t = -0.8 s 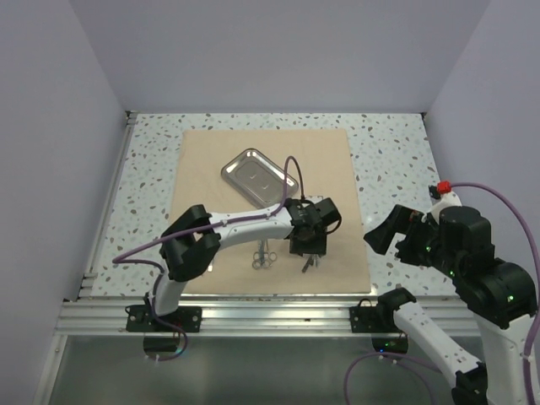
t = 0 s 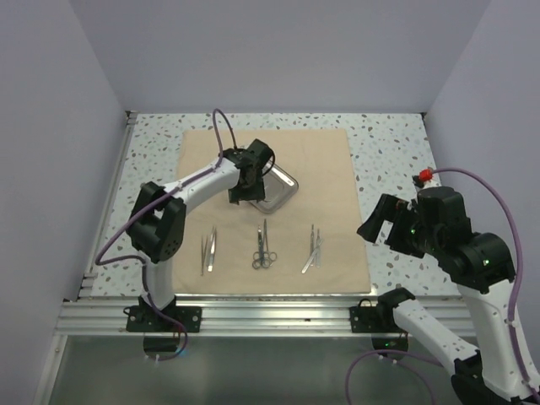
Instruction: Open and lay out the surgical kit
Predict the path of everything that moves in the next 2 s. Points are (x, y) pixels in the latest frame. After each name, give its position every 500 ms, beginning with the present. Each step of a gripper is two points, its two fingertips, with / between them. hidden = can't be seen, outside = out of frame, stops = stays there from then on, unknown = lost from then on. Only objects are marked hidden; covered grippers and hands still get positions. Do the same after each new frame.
steel tray: (260, 179) (261, 177) (264, 171) (268, 164) (270, 160)
robot's left gripper: (239, 202)/(256, 201) (251, 205)/(265, 203) (275, 189)/(289, 186) (281, 178)/(297, 173) (245, 140)/(268, 138)
robot's right gripper: (359, 229)/(390, 239) (358, 224)/(391, 235) (364, 215)/(399, 223) (367, 213)/(403, 220) (363, 210)/(397, 216)

